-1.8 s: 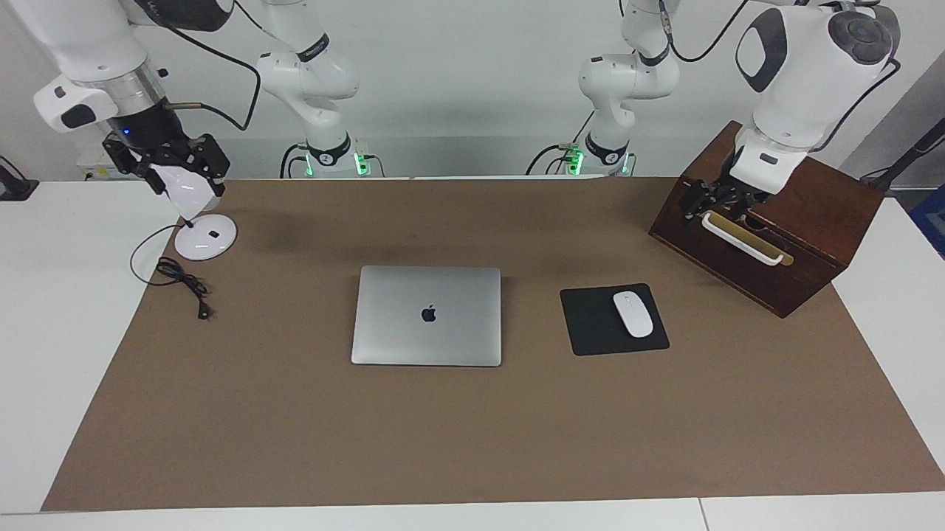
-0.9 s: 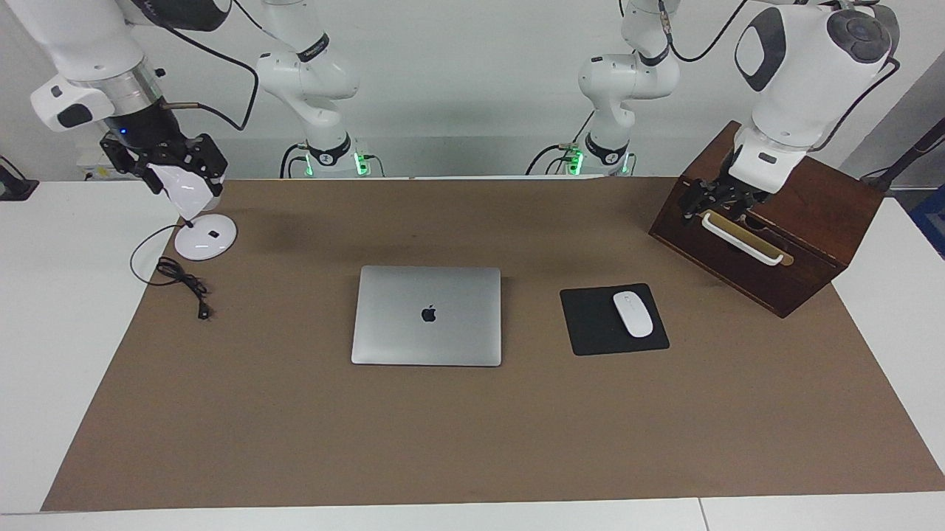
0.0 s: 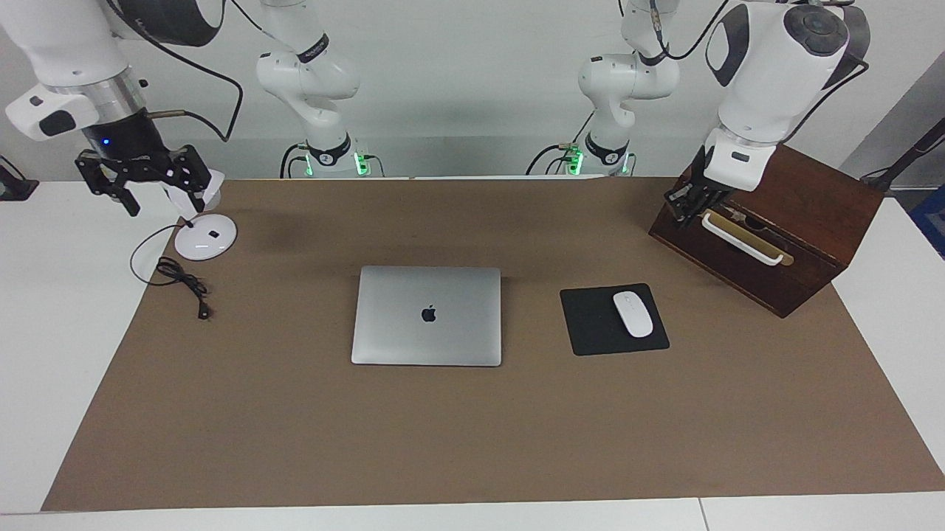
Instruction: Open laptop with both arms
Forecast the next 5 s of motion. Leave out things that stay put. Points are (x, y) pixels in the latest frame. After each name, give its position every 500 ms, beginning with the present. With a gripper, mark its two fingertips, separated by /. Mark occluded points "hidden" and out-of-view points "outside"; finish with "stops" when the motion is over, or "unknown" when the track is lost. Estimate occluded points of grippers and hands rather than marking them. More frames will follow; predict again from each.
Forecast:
robot's left gripper: (677, 225)/(685, 223) (647, 222)/(647, 222) (604, 248)/(604, 248) (576, 263)/(576, 263) (538, 271)/(538, 271) (519, 279)/(519, 279) (502, 282)/(502, 282) (498, 285)/(498, 284) (492, 287)/(491, 287) stops
robot's right gripper: (138, 212)/(198, 209) (184, 285)/(236, 282) (259, 337)/(295, 342) (335, 338)/(356, 348) (366, 313)/(379, 321) (394, 285)/(404, 290) (418, 261)/(425, 266) (422, 251)/(429, 258) stops

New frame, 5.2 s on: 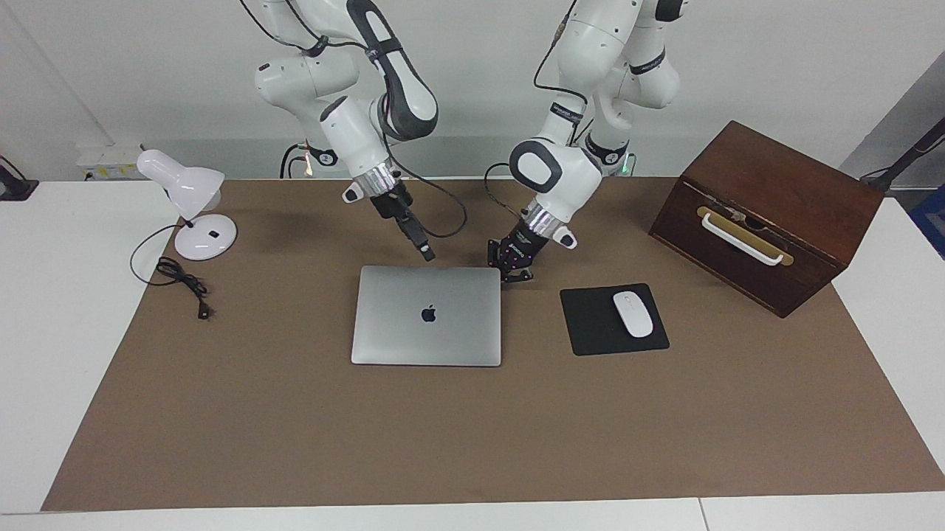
robot's right gripper: (421, 248)/(430, 259) (418, 253)/(427, 264) (408, 264)/(417, 276) (407, 267)/(416, 278) (407, 269)/(416, 280) (413, 273)/(422, 283) (414, 282)/(421, 290) (403, 295)/(408, 302) (393, 304)/(395, 310) (384, 317)/(384, 324) (380, 332)/(380, 341)

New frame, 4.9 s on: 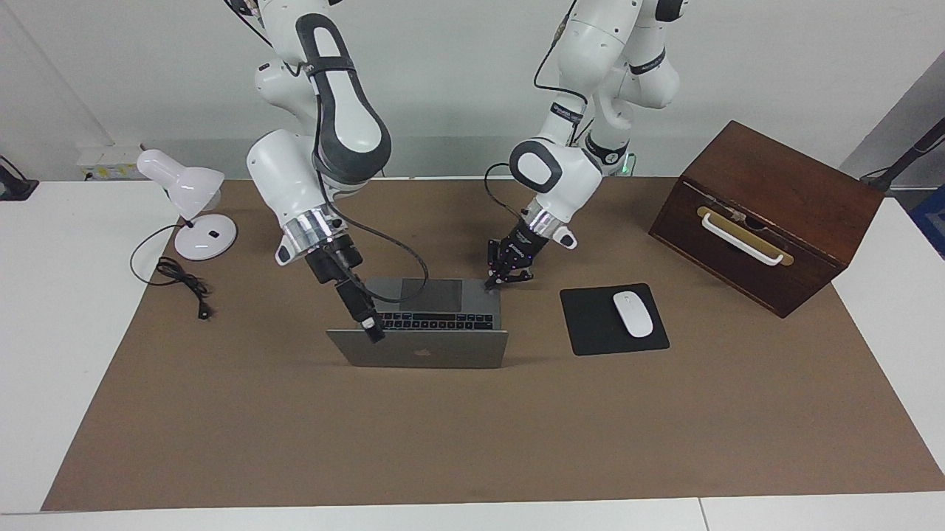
robot's left gripper: (489, 289)/(489, 289) (489, 289)/(489, 289) (489, 289)/(489, 288) (489, 289)/(489, 289) (498, 299)/(498, 299) (514, 311)/(514, 311) (538, 325)/(538, 324) (564, 328)/(564, 328) (590, 318)/(590, 317) (633, 291)/(633, 291) (669, 258)/(669, 258)
robot's right gripper: (380, 330)/(380, 339) (377, 344)/(377, 354) (379, 345)/(380, 355) (394, 318)/(391, 329) (416, 268)/(413, 275) (350, 246)/(360, 248) (255, 250)/(293, 247) (188, 221)/(240, 219) (197, 216)/(252, 213) (194, 225)/(249, 223) (189, 217)/(243, 217)

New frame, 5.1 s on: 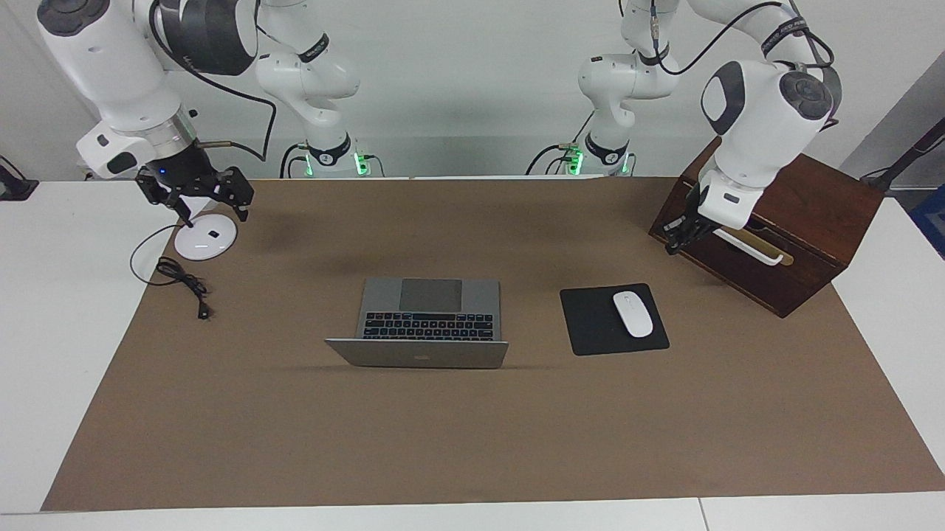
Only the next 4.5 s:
robot's left gripper: (671, 251)/(671, 251) (680, 230)/(680, 230) (680, 227)/(708, 224) (677, 221)/(721, 219) (676, 219)/(721, 217) (682, 217)/(727, 216) stops

